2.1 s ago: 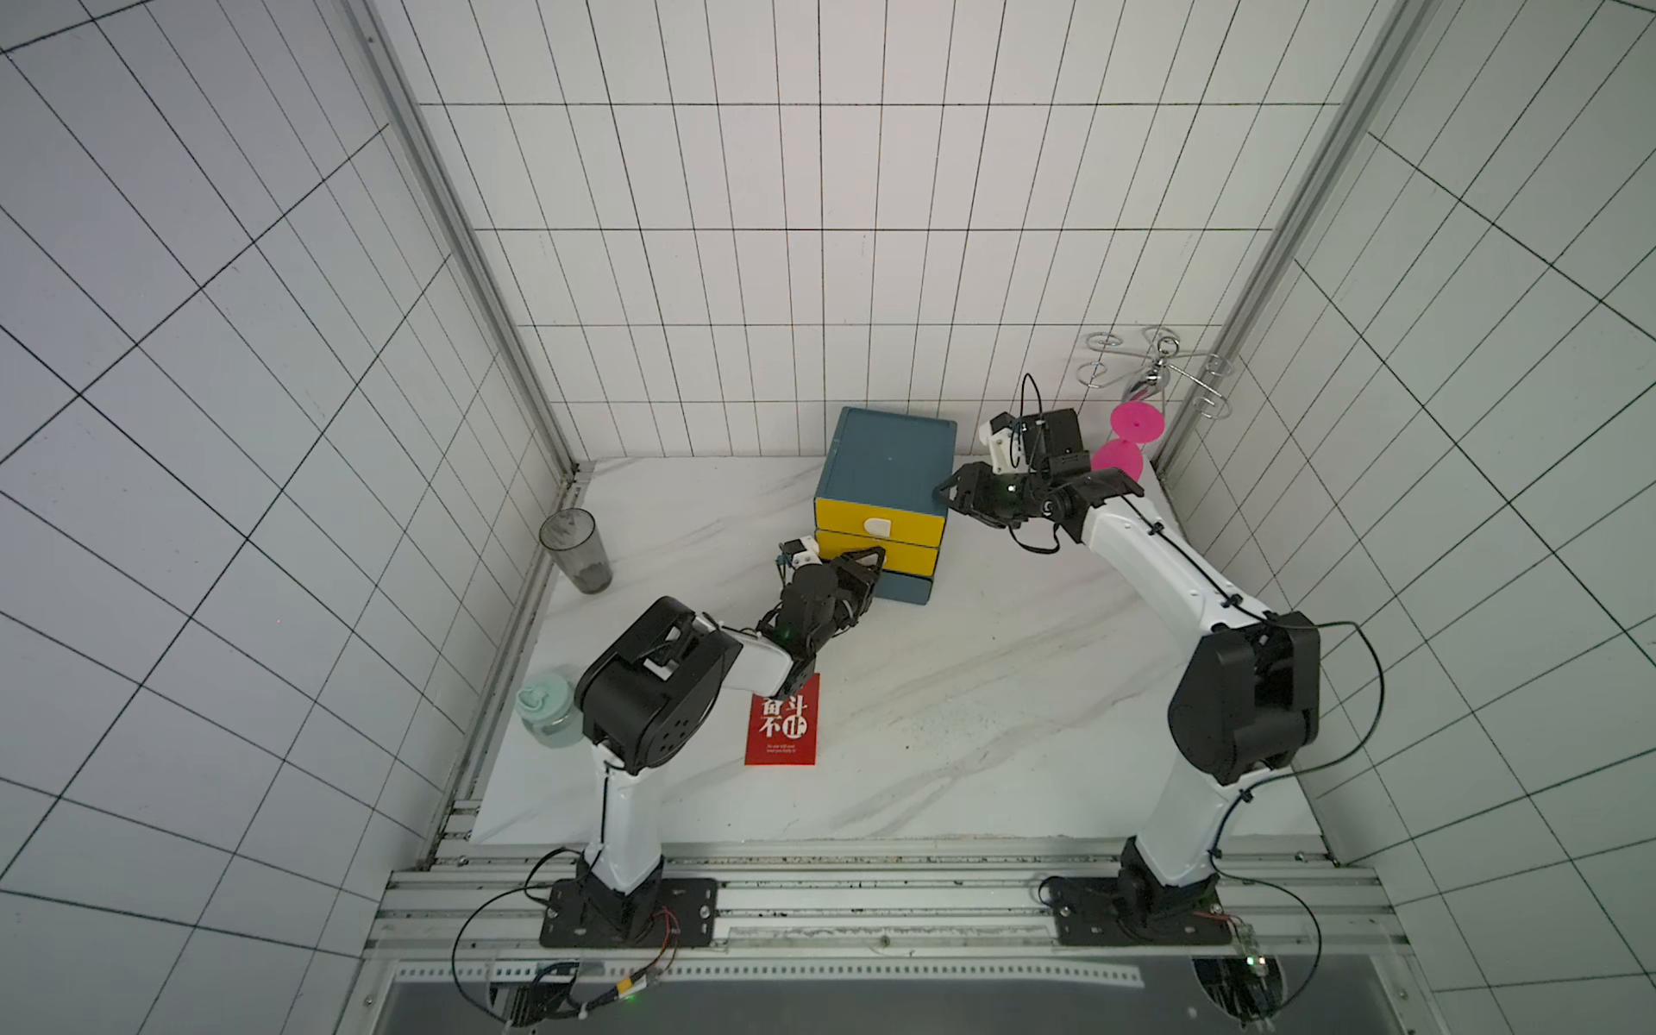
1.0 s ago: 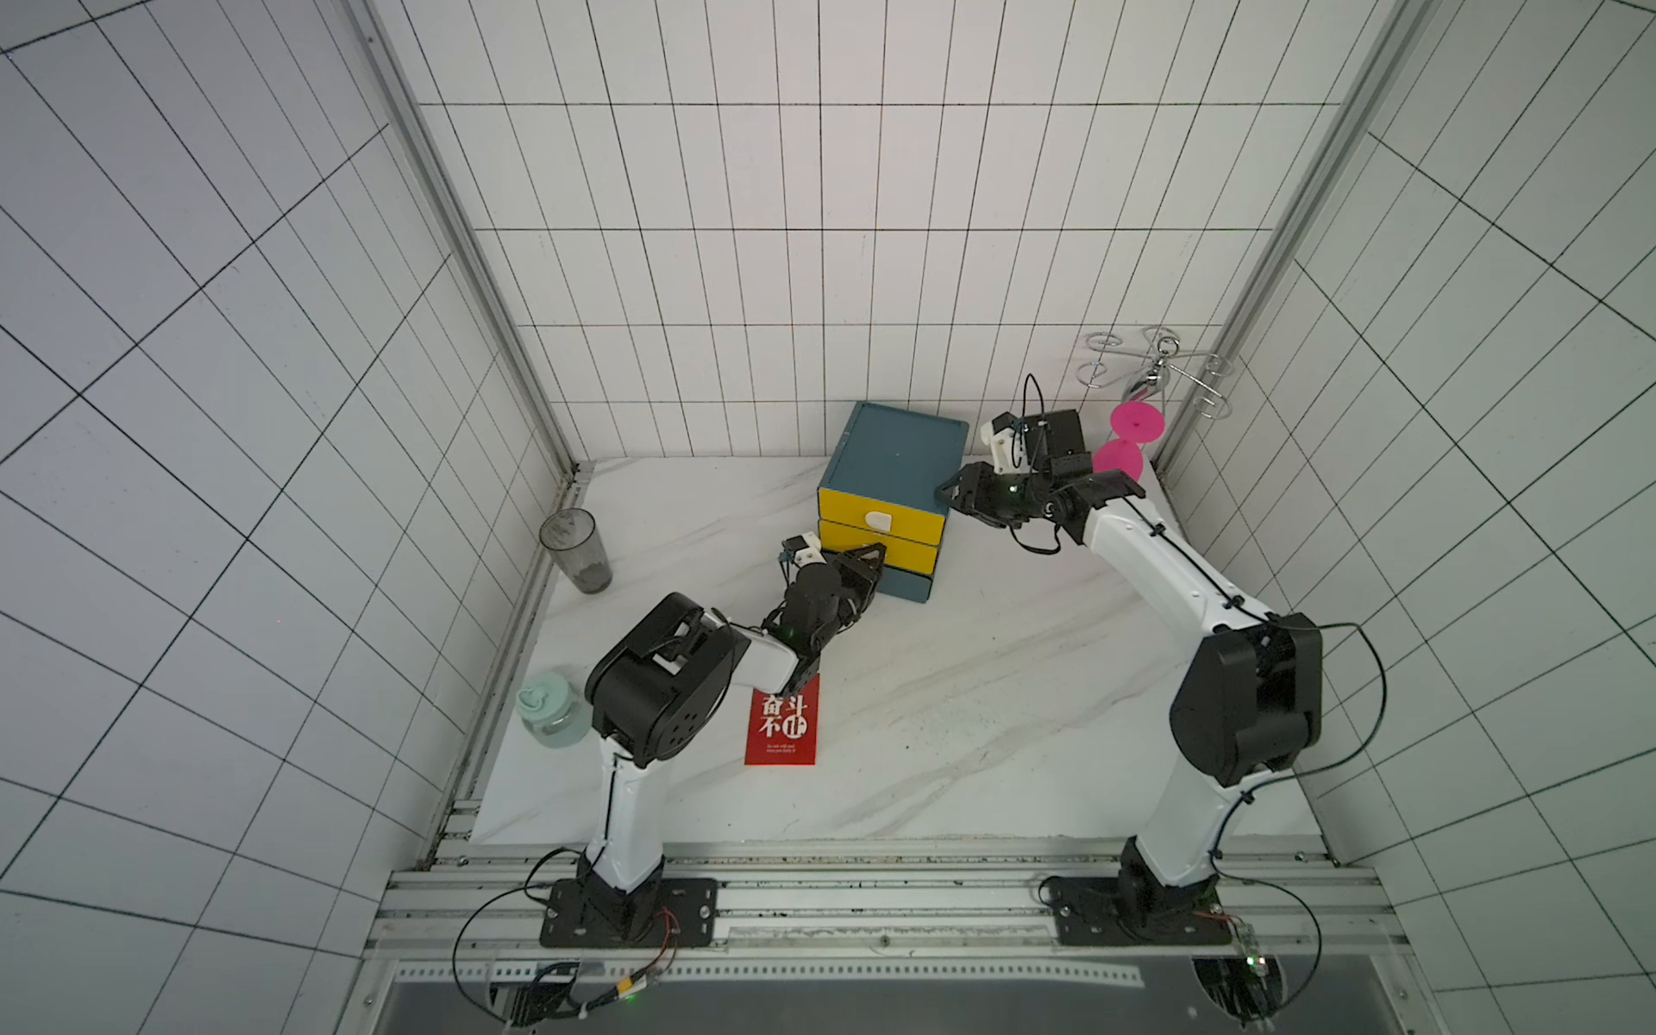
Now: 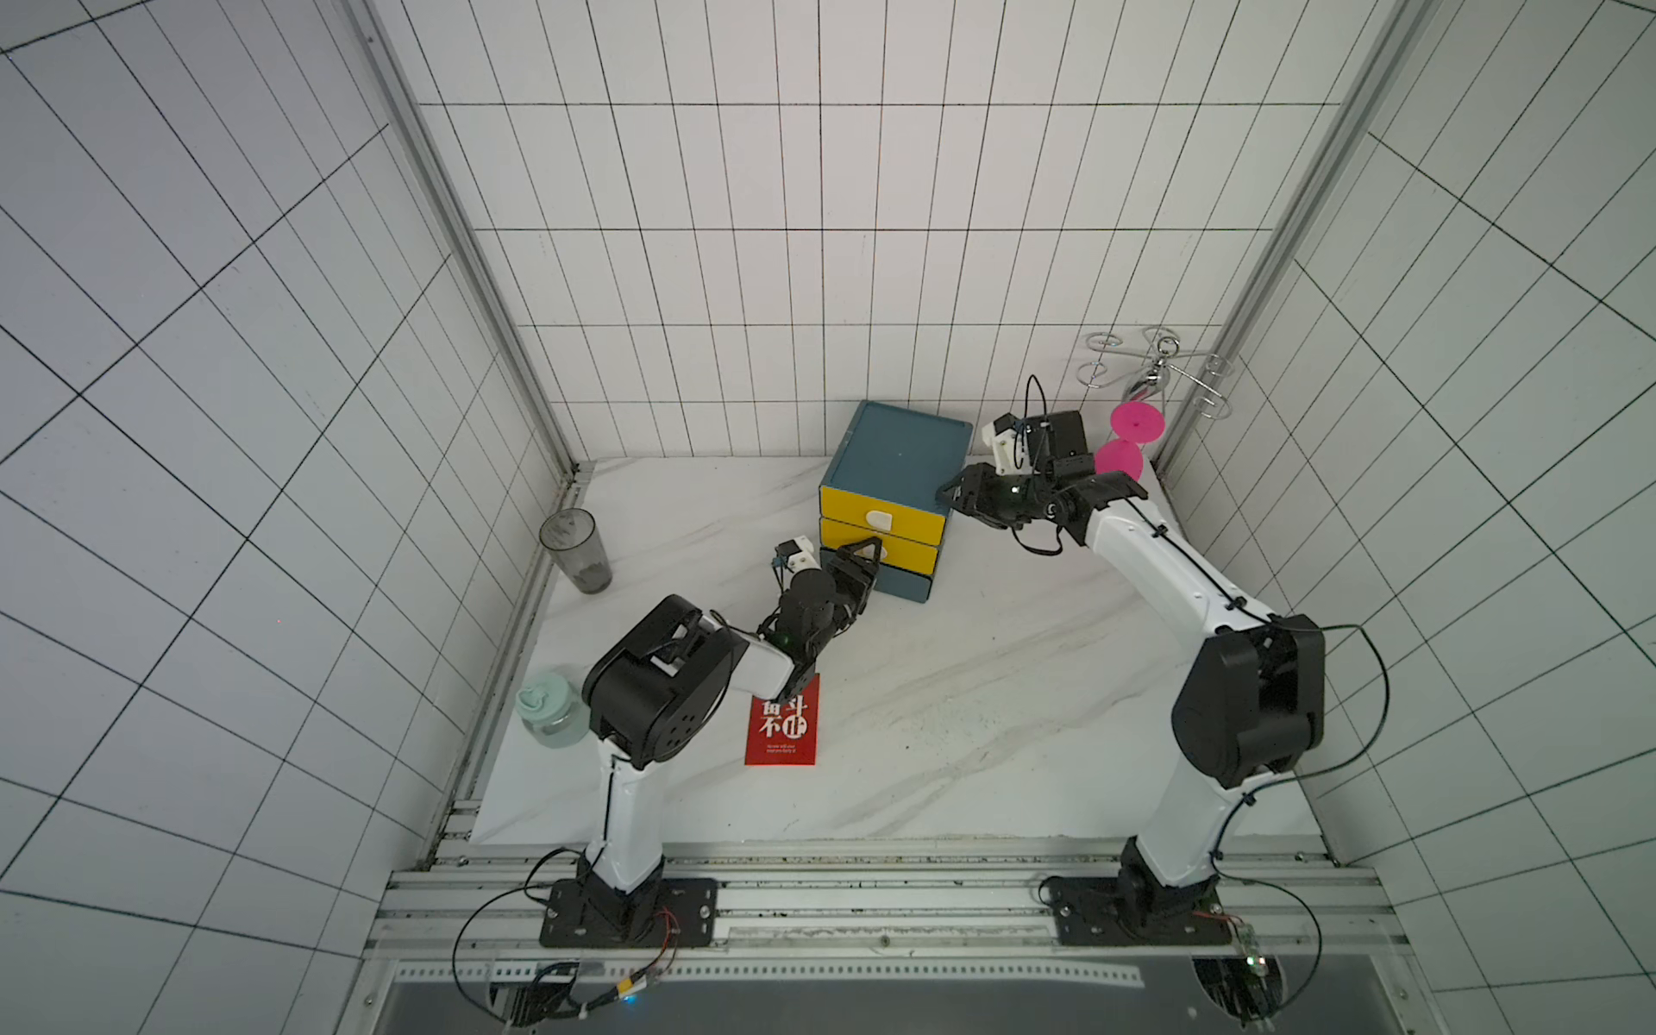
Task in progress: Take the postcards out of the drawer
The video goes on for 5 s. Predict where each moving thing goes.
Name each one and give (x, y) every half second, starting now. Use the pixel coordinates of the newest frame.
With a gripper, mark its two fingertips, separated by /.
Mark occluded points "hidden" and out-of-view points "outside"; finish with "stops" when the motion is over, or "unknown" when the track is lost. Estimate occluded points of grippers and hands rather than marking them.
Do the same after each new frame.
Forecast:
yellow drawer: (887, 520) (887, 520) (887, 520) (890, 520) (890, 520) (890, 520) (890, 520) (887, 530) (873, 564) (864, 586) (862, 590)
red postcard with small text: hidden hidden hidden hidden hidden hidden hidden (898, 533) (882, 566) (869, 591) (867, 595)
robot's left gripper: (869, 567)/(878, 540) (871, 564)/(878, 542) (873, 557)/(879, 541) (874, 554)/(878, 543) (862, 570)/(867, 551) (869, 559)/(876, 534) (871, 554)/(877, 536) (871, 556)/(874, 543) (857, 591)/(860, 578) (842, 617)/(844, 603) (831, 636)/(834, 622)

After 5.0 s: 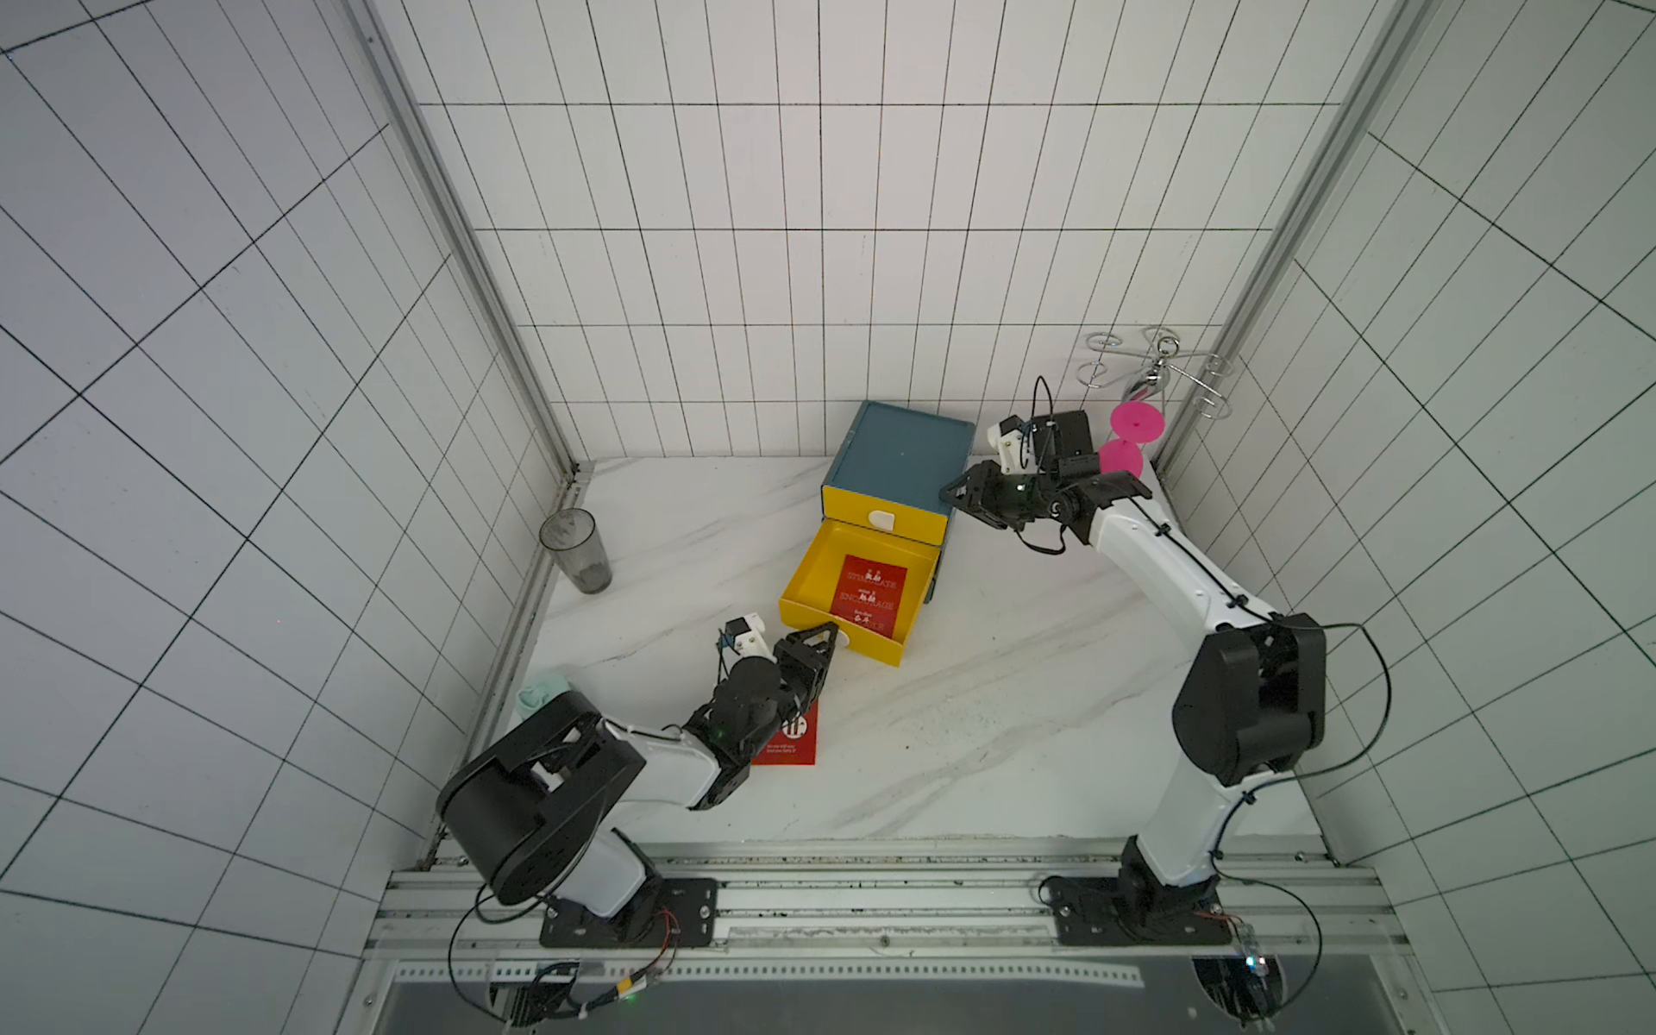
robot's left gripper: (831, 636)/(834, 622) (829, 650)/(834, 632) (818, 669)/(829, 639) (766, 621)/(794, 595) (781, 575)/(829, 564) (812, 586)/(862, 593) (818, 590)/(868, 602) (824, 585)/(872, 599) (826, 588)/(876, 600) (837, 593)/(886, 601) (853, 593)/(901, 595)
robot's right gripper: (944, 493)/(958, 502) (942, 491)/(957, 500) (941, 491)/(957, 500) (944, 484)/(964, 497) (974, 458)/(999, 471) (976, 582)/(1000, 590) (930, 605)/(950, 610) (919, 607)/(933, 612) stops

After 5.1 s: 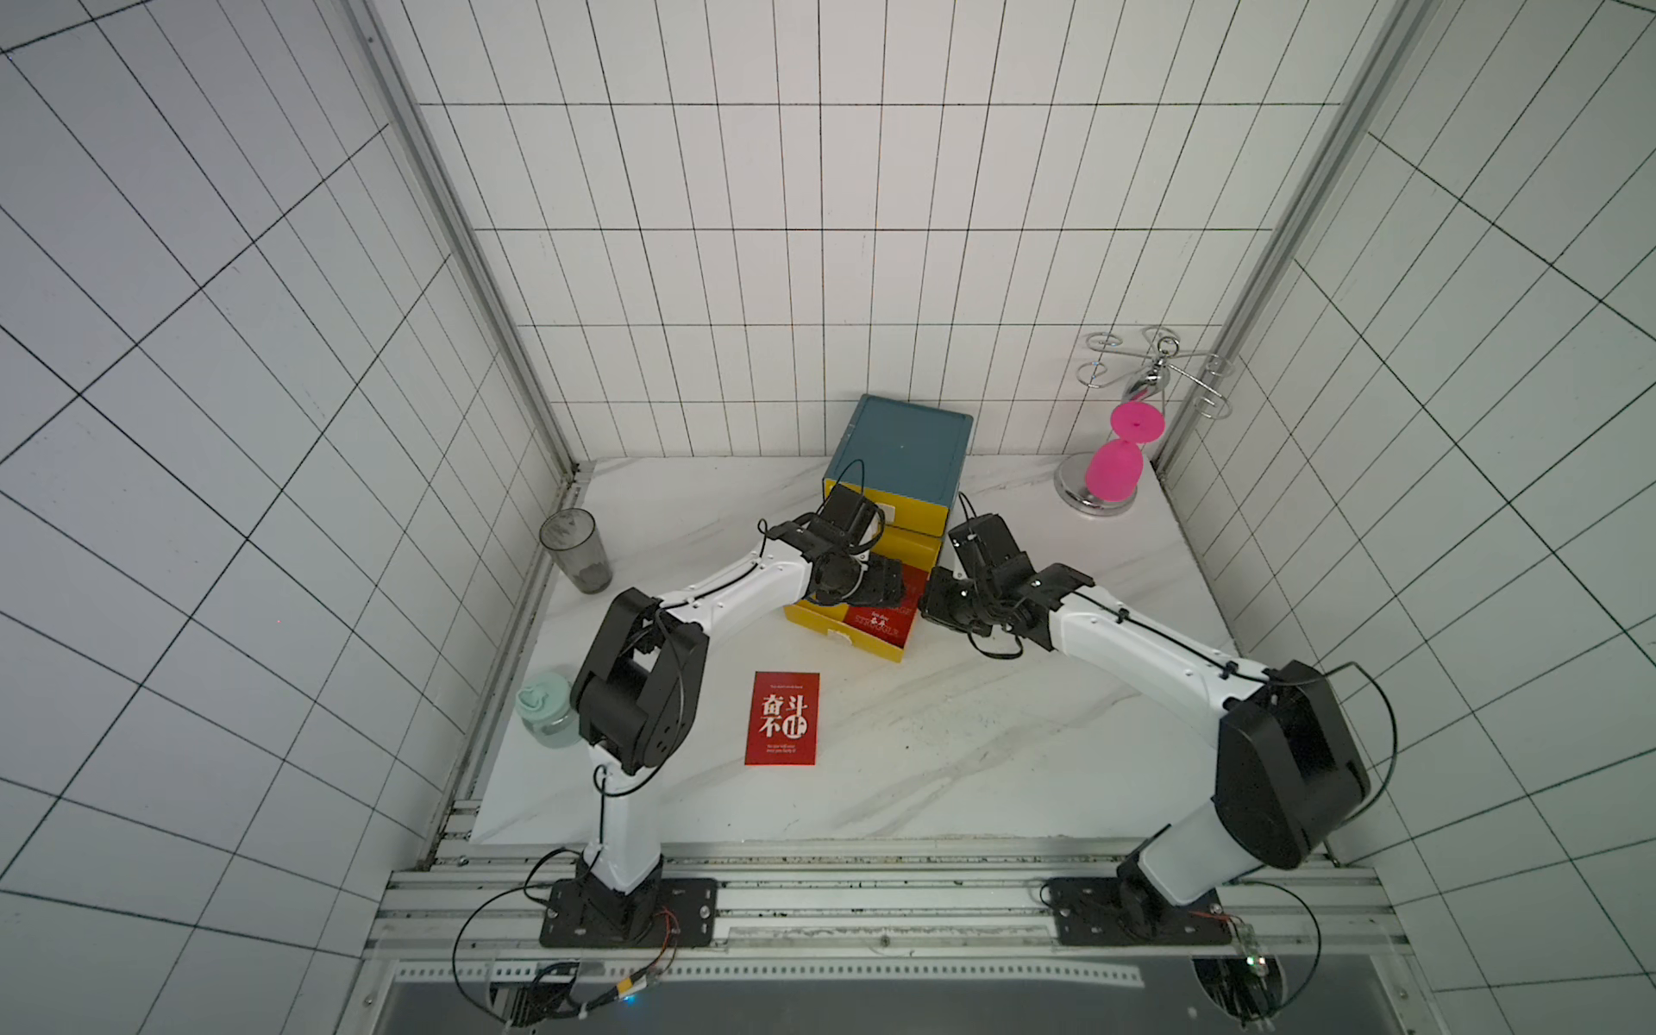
red postcard with small text: (885, 600) (887, 600) (890, 596) (896, 591) (900, 590) (902, 590) (916, 592) (920, 593) (921, 593) (919, 593) (900, 593)

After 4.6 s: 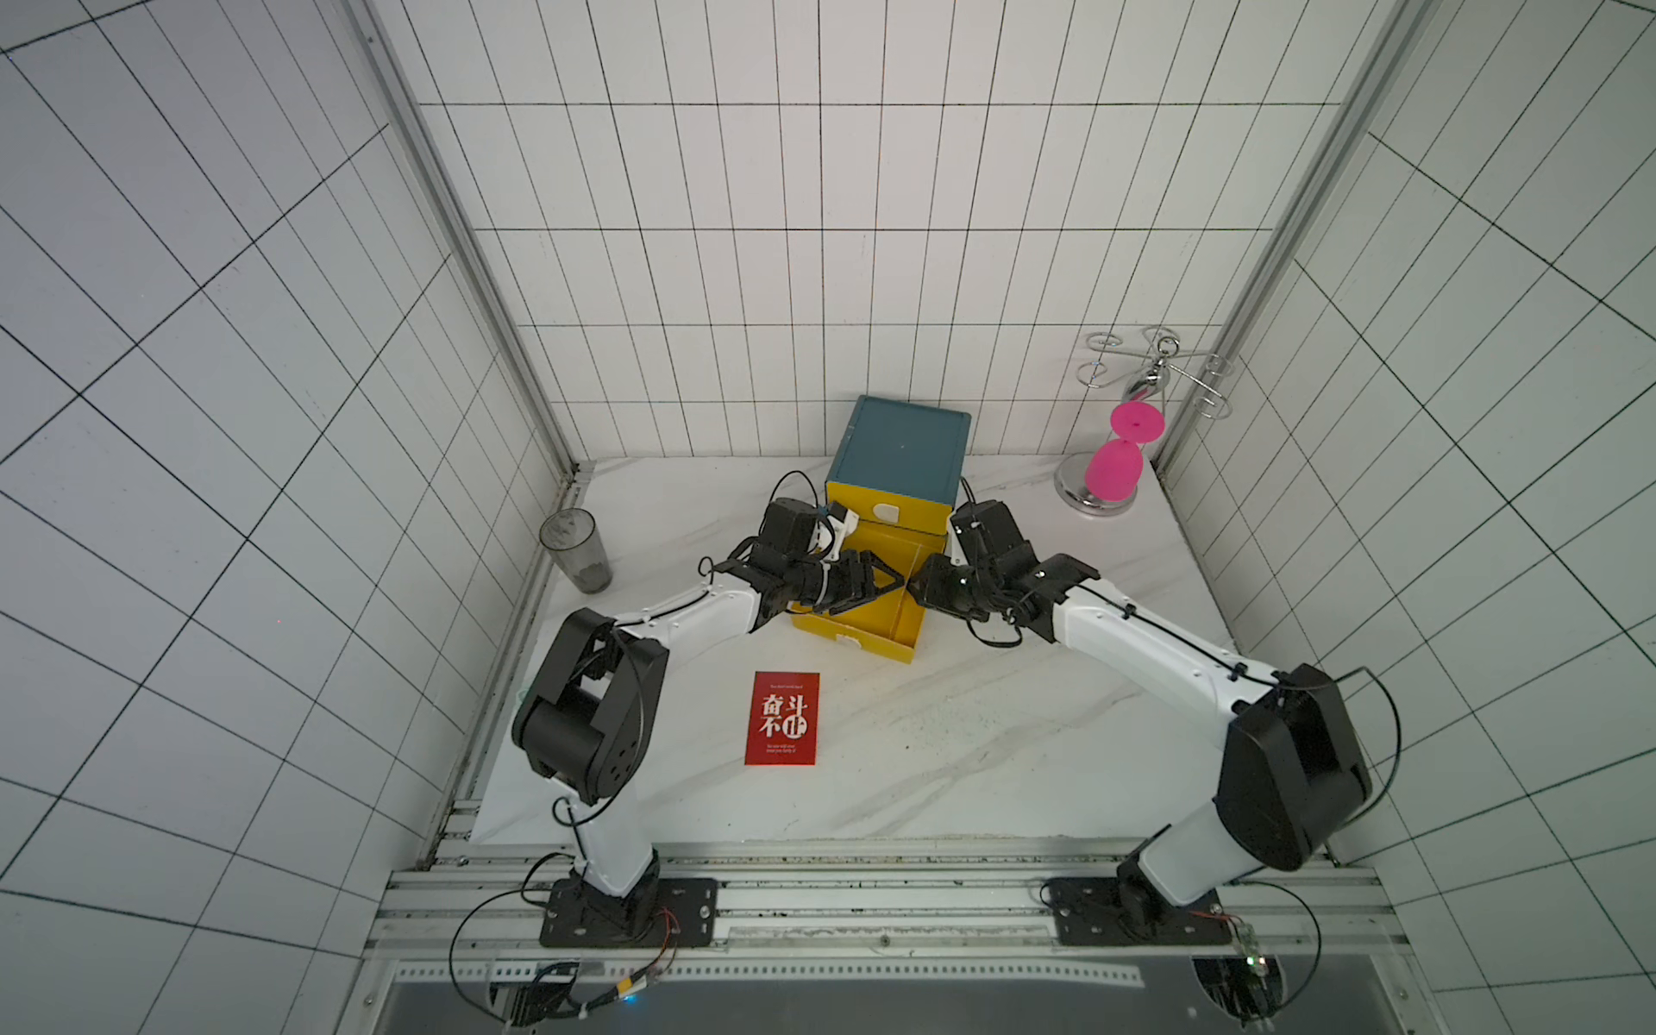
red postcard with small text: (919, 593) (895, 593) (895, 593) (895, 593) (892, 590) (887, 587) (864, 588) (885, 693) (890, 689) (891, 684) (893, 701)
robot's left gripper: (877, 592)/(902, 581) (874, 586)/(899, 576) (873, 585)/(890, 578) (877, 580)/(892, 574) (886, 586)/(888, 585) (877, 574)/(878, 574) (847, 577)/(848, 576) (864, 680)/(864, 680) (869, 676)/(869, 676) (869, 671)/(869, 671) (838, 681)/(855, 668)
robot's right gripper: (907, 586)/(927, 592) (899, 586)/(918, 593) (901, 580)/(920, 587) (910, 572)/(930, 579) (921, 565)/(941, 572) (937, 554)/(955, 562) (956, 584)/(974, 593) (942, 679)/(951, 687) (920, 696)/(928, 703) (919, 707)/(921, 709) (922, 715)/(922, 716)

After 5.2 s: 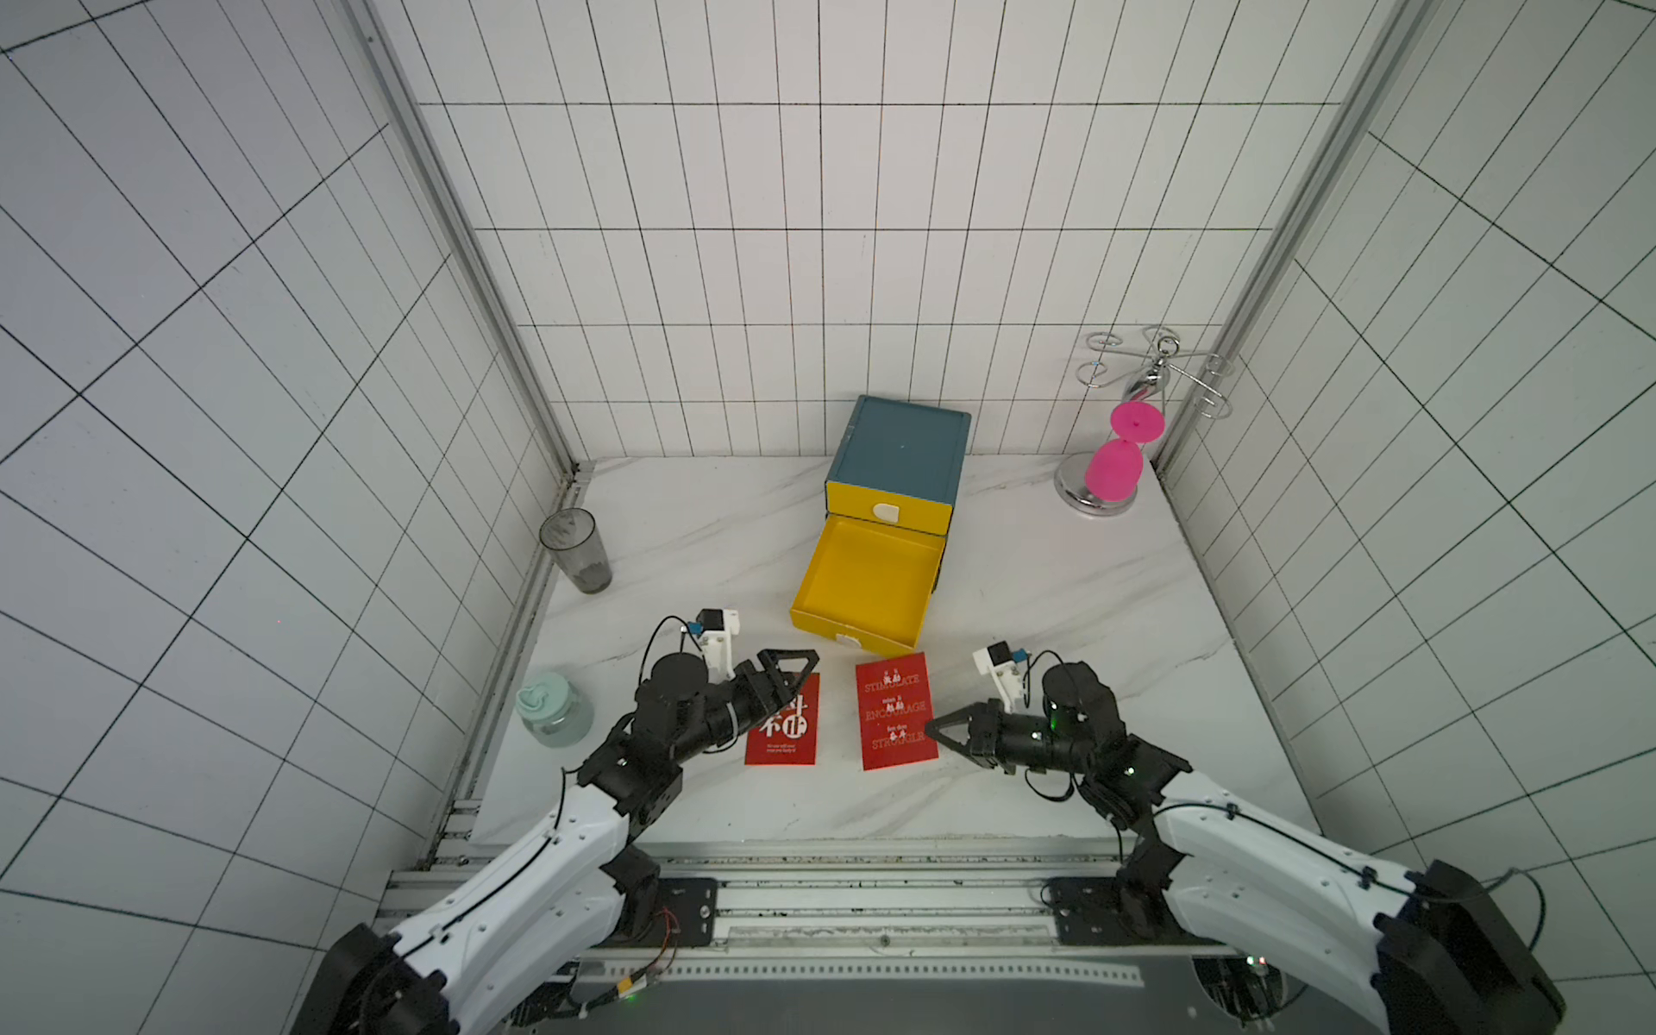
robot's left gripper: (793, 675)/(815, 656) (753, 693)/(781, 667) (755, 696)/(785, 670) (753, 693)/(783, 667) (750, 694)/(781, 666) (746, 689)/(780, 662) (749, 667)/(793, 650) (744, 665)/(791, 653) (756, 652)/(804, 642) (766, 640)/(813, 631) (774, 624)/(821, 616)
robot's right gripper: (924, 730)/(925, 730) (924, 753)/(925, 754) (909, 754)/(911, 754) (898, 743)/(906, 749) (896, 738)/(910, 749) (917, 742)/(938, 753) (988, 598)/(1016, 609) (957, 501)/(988, 512) (944, 491)/(974, 502) stops

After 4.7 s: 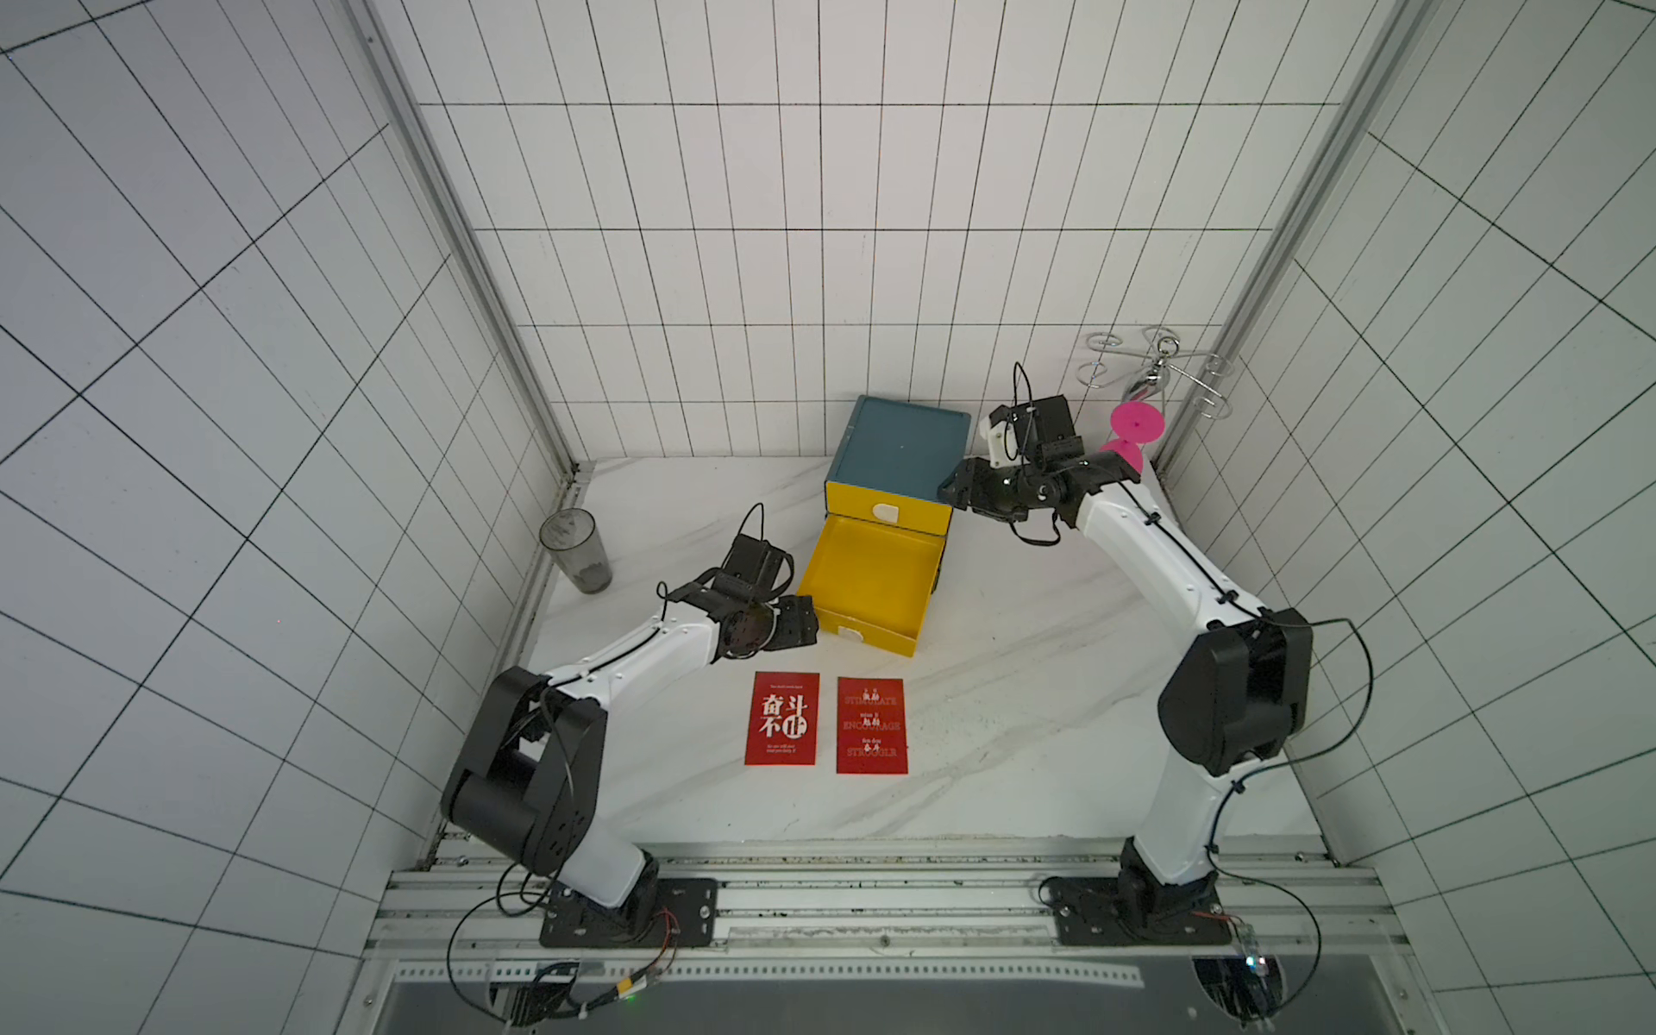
yellow drawer: (872, 580) (878, 563) (886, 544) (895, 523) (898, 512) (900, 507) stops
robot's left gripper: (768, 634)/(816, 626) (779, 621)/(827, 613) (799, 592)/(845, 582) (805, 560)/(847, 545) (813, 537)/(852, 523) (835, 522)/(868, 510) (816, 543)/(848, 530) (787, 463)/(812, 442) (825, 488)/(850, 464) (812, 512)/(838, 487) (850, 587)/(876, 559)

